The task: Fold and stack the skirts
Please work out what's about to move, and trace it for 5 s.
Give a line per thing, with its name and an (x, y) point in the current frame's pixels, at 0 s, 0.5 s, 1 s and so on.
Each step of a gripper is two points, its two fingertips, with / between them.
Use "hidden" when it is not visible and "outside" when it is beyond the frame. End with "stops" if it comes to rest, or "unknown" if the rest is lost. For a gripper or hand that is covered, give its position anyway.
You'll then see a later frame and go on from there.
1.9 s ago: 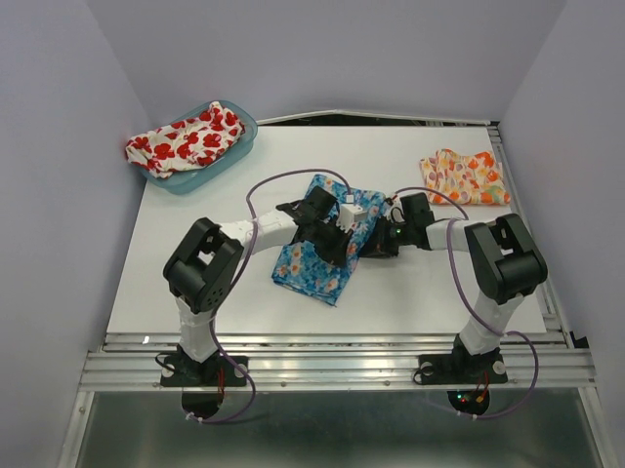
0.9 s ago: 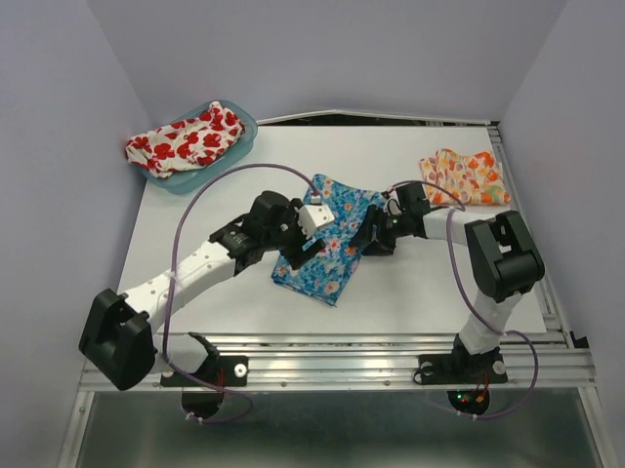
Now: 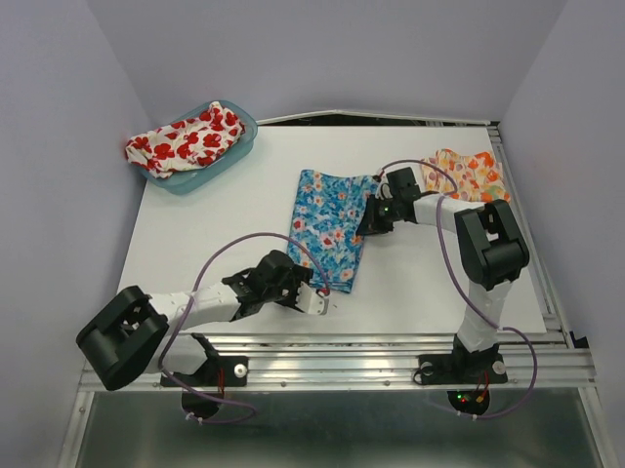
blue floral skirt: (330, 229) (331, 226) (328, 229) (327, 241) (325, 249) (325, 253) (325, 254) (323, 251) (319, 248) stops
robot's left gripper: (299, 267)/(295, 286) (307, 270)/(307, 271) (310, 278)/(310, 278) (308, 294)/(308, 294) (309, 297)/(309, 297) (307, 300)/(307, 300) (308, 300)/(308, 300) (312, 292)/(312, 292) (312, 287)/(312, 287) (310, 290)/(310, 290) (308, 292)/(308, 292)
robot's right gripper: (359, 233)/(360, 233) (359, 231)/(359, 231) (359, 232)/(359, 232) (362, 240)/(364, 240) (358, 244)/(367, 241) (359, 233)/(368, 231) (356, 238)/(365, 237) (351, 242)/(356, 240) (342, 242)/(353, 236) (360, 244)/(370, 239) (343, 233)/(347, 232)

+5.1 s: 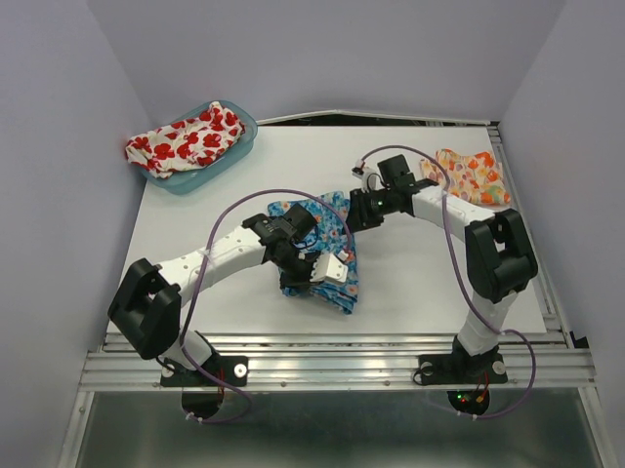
blue floral skirt: (317, 251) (316, 251) (314, 235) (312, 237) (315, 238) (315, 238) (312, 239) (309, 238) (307, 235) (304, 241) (304, 241)
robot's left gripper: (308, 292)/(308, 292) (308, 287)/(308, 287) (307, 236)/(307, 236) (301, 234)/(301, 234) (297, 243)/(297, 243) (296, 244)/(296, 244) (302, 215)/(302, 215) (304, 212)/(304, 212) (305, 204)/(305, 204) (300, 210)/(302, 220) (294, 179)/(299, 190)
robot's right gripper: (340, 233)/(345, 232) (339, 249)/(342, 249) (340, 251)/(342, 250) (340, 250)/(344, 248) (334, 199)/(343, 195) (327, 198)/(334, 195) (328, 216)/(328, 216) (327, 221)/(327, 221) (327, 222)/(327, 222) (325, 221)/(331, 217) (353, 197)/(365, 191)

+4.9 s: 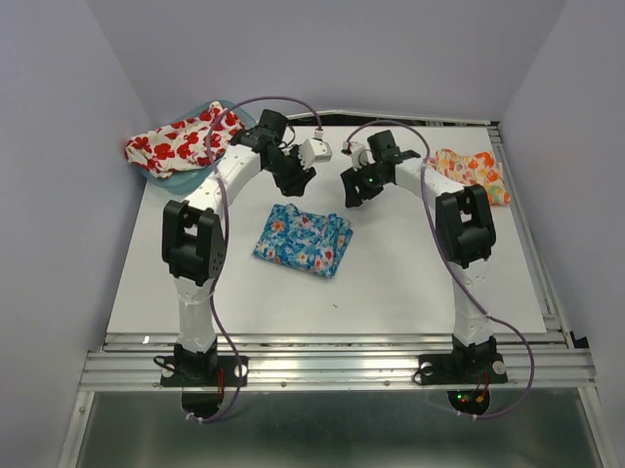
blue floral skirt: (304, 241) (304, 241) (304, 240) (308, 235) (311, 231) (312, 229) (315, 226) (319, 223) (322, 222) (337, 210) (370, 188)
robot's left gripper: (298, 183)/(302, 194) (291, 223)/(297, 228) (286, 222)/(293, 223) (281, 221)/(288, 221) (306, 227)/(313, 245) (301, 247)/(303, 264) (309, 251)/(309, 251) (314, 250)/(314, 250) (320, 248)/(320, 248) (316, 229)/(319, 236) (292, 204)/(297, 211)
robot's right gripper: (346, 206)/(357, 198) (323, 199)/(332, 195) (321, 258)/(332, 259) (333, 232)/(346, 230) (356, 226)/(376, 232) (354, 243)/(372, 256) (349, 240)/(365, 254) (341, 228)/(353, 243) (341, 227)/(350, 237) (360, 216)/(360, 216) (387, 192)/(387, 192)

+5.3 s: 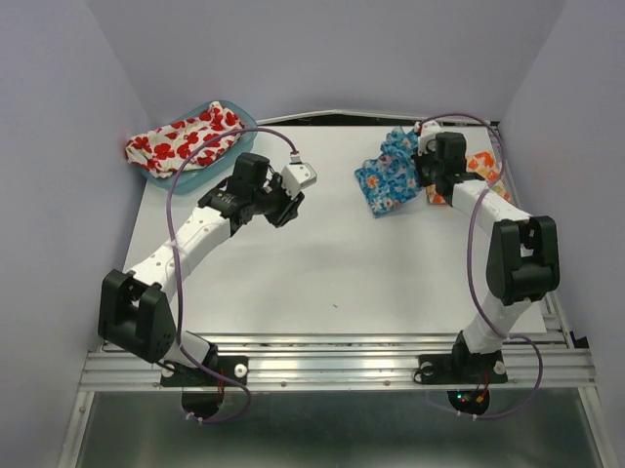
blue floral skirt: (391, 175) (418, 162) (437, 157) (451, 159) (458, 165) (462, 169) stops
robot's left gripper: (293, 208)/(298, 215) (293, 209)/(298, 216) (294, 209)/(299, 216) (292, 213)/(297, 220) (290, 219)/(295, 226) (289, 219)/(294, 226) (271, 199)/(277, 205) (240, 170)/(248, 174) (189, 133)/(207, 139) (180, 140)/(200, 146) (190, 151)/(204, 155)
robot's right gripper: (416, 171)/(416, 171) (440, 156)/(440, 156) (453, 147)/(453, 147) (478, 151)/(478, 151) (482, 180)/(482, 180) (482, 170)/(499, 174) (501, 156)/(524, 158) (482, 149)/(487, 149) (470, 164)/(493, 166) (483, 133)/(513, 134) (461, 171)/(486, 174)

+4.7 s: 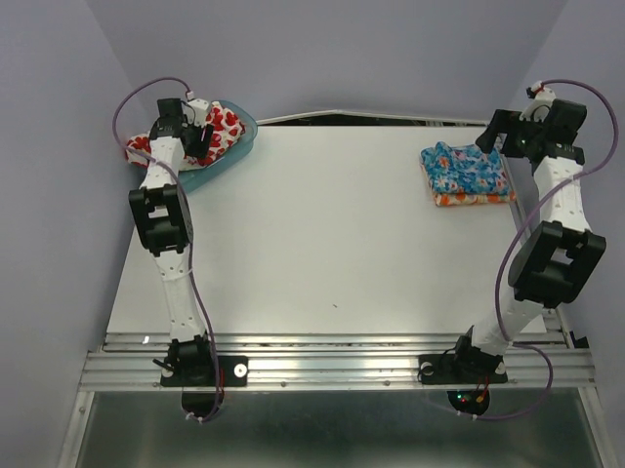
white skirt with red flowers: (186, 141) (187, 140) (192, 125) (229, 72) (301, 203) (319, 254) (317, 261) (314, 258) (314, 258) (332, 235) (371, 214)
robot's left gripper: (185, 147)/(205, 153) (200, 153)/(200, 153) (194, 107)/(194, 107) (198, 34)/(198, 34) (301, 173)/(301, 173) (328, 254)/(328, 254) (319, 259)/(323, 273) (253, 208)/(263, 215) (241, 235)/(251, 242) (234, 230)/(245, 237) (248, 221)/(263, 233)
robot's right gripper: (477, 140)/(505, 143) (460, 179)/(486, 180) (452, 188)/(476, 190) (449, 188)/(471, 188) (439, 205)/(457, 205) (418, 228)/(433, 228) (391, 243)/(405, 244) (362, 217)/(377, 214) (317, 269)/(328, 245) (331, 246)/(331, 246) (376, 226)/(376, 226)

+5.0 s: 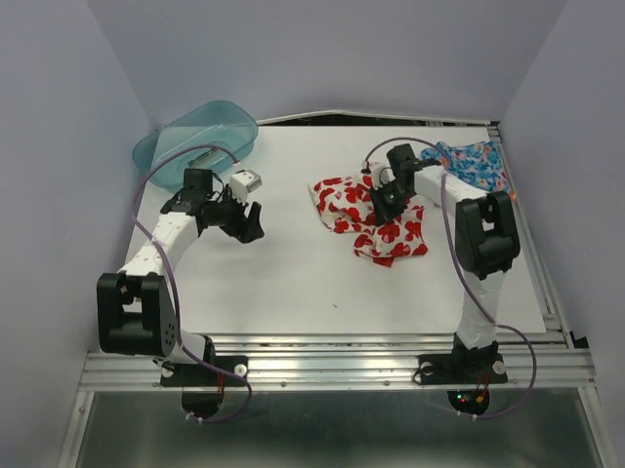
white skirt with red flowers: (371, 214) (347, 259) (338, 265) (338, 264) (339, 263) (341, 248) (337, 258) stops
robot's left gripper: (248, 221)/(263, 233) (267, 219)/(284, 227) (259, 227)/(275, 232) (257, 228)/(270, 234) (267, 240)/(272, 242) (267, 210)/(267, 210) (274, 266)/(275, 272) (271, 259)/(275, 279) (275, 256)/(280, 274) (280, 270)/(281, 273) (281, 270)/(281, 270)
robot's right gripper: (376, 226)/(376, 226) (348, 269)/(349, 269) (341, 259)/(354, 249) (344, 216)/(356, 201) (350, 214)/(352, 211) (362, 191)/(362, 191) (369, 278)/(373, 260) (384, 274)/(390, 252) (388, 254)/(393, 232) (402, 249)/(404, 228) (394, 246)/(391, 227)

